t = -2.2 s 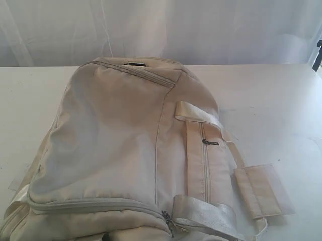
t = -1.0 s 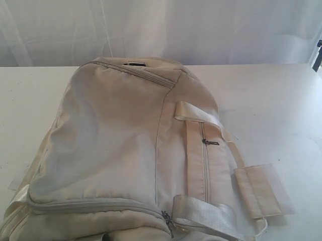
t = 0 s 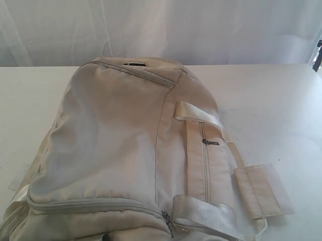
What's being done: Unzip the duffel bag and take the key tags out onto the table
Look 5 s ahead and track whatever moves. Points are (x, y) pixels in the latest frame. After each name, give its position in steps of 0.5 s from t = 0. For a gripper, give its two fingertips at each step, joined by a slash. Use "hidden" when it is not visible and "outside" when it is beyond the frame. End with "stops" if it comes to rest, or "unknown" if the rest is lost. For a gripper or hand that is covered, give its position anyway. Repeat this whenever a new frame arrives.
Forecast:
beige duffel bag: (132, 161) (132, 161) (132, 161) (132, 161) (132, 161) (132, 161) (132, 161) (132, 161) (128, 162) (118, 160) (109, 158)
robot's left gripper: outside outside (40, 30)/(41, 30) (83, 5)/(84, 5) (107, 19)/(108, 20) (78, 61)/(80, 62) (80, 198)/(81, 219) (47, 152)/(56, 189) (48, 192)/(49, 196) outside outside/(5, 84)
robot's right gripper: outside (251, 215)/(251, 215) (231, 233)/(231, 233) outside/(204, 240) outside/(212, 225) outside outside/(212, 216) outside/(213, 215) outside/(213, 215) (192, 237)/(210, 206) (175, 86)/(208, 71)

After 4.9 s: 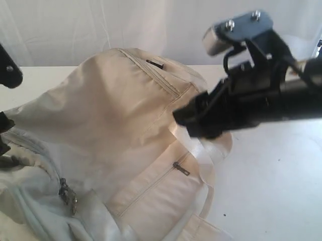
beige duffel bag: (110, 158) (109, 158) (110, 158) (115, 160) (151, 164) (172, 166) (169, 165) (158, 161) (153, 160) stops
robot's left gripper: outside/(10, 92) outside outside/(20, 171) outside/(27, 161) (3, 149)/(38, 145) (14, 128)/(42, 124) (24, 104)/(30, 104) outside/(5, 84) outside/(3, 88) outside/(3, 90) outside
robot's right gripper: (175, 121)/(206, 104) (173, 71)/(197, 59) (175, 90)/(177, 89) (194, 83)/(196, 83) (249, 102)/(251, 101) (290, 135)/(292, 135) (284, 135)/(287, 134) (272, 134)/(277, 133) (258, 75)/(289, 71) (64, 158)/(93, 140) (55, 170)/(85, 150)

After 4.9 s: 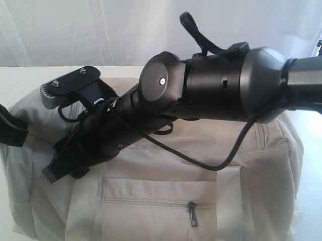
robot's left gripper: outside/(0, 86) outside/(0, 89) outside outside outside outside outside/(0, 95) (3, 95)/(9, 96) (17, 94)/(22, 95) stops
robot's right gripper: (55, 169)/(84, 149) (65, 173)/(82, 161) (60, 157)/(78, 142) (51, 131)/(77, 115) (54, 166)/(86, 146) (66, 142)/(68, 140) (68, 143)/(70, 142) (88, 155)/(89, 154) (87, 175)/(103, 159) (92, 181)/(106, 165) (100, 170)/(114, 154)

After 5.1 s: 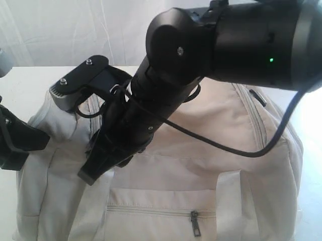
robot's left gripper: (17, 96)/(23, 97) (21, 112)/(26, 114) (2, 113)/(7, 115) (1, 115)/(6, 116) (1, 115)/(7, 116) (1, 115)/(7, 116) (1, 115)/(7, 116) (1, 115)/(7, 116) (2, 115)/(8, 116) (3, 118)/(8, 119) (3, 119)/(8, 120)
robot's right gripper: (100, 166)/(114, 149) (83, 127)/(97, 112) (81, 113)/(96, 100) (75, 83)/(75, 83) (82, 168)/(97, 147) (77, 176)/(96, 148) (69, 176)/(82, 157) (83, 163)/(94, 146) (68, 115)/(81, 99) (72, 72)/(73, 71) (70, 75)/(74, 72)

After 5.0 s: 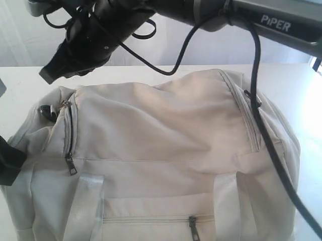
beige duffel bag: (153, 162) (153, 162) (153, 162) (153, 162) (153, 162) (153, 162) (153, 162) (150, 160) (148, 158) (148, 157) (149, 155)
robot's left gripper: (3, 119)/(8, 120) (3, 119)/(9, 120) (3, 120)/(9, 121) (3, 120)/(8, 122) (3, 120)/(8, 122) (3, 120)/(8, 122) (3, 121)/(8, 123) outside outside stops
robot's right gripper: (66, 75)/(72, 71) (51, 104)/(72, 95) (51, 113)/(69, 105) (55, 114)/(57, 113) (61, 89)/(62, 89) (62, 71)/(63, 71) (73, 64)/(74, 64) (93, 58)/(94, 58) (115, 59)/(115, 59) (134, 52)/(134, 52) (161, 44)/(161, 44)

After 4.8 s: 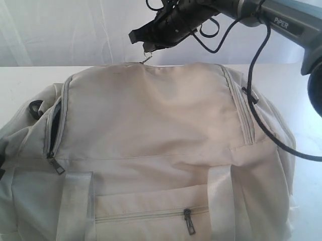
robot's left gripper: outside outside outside outside outside outside (74, 3)/(97, 16) (167, 3)/(183, 23) (185, 18)/(186, 20) (175, 11)/(177, 13) (173, 30)/(175, 32)
robot's right gripper: (148, 50)/(149, 50) (187, 37)/(188, 37) (238, 46)/(239, 46) (256, 56)/(257, 56) (262, 70)/(263, 70) (262, 68)/(262, 68) (261, 68)/(262, 68) (259, 69)/(259, 69) (258, 70)/(259, 69) (267, 75)/(267, 75) (256, 79)/(257, 79)

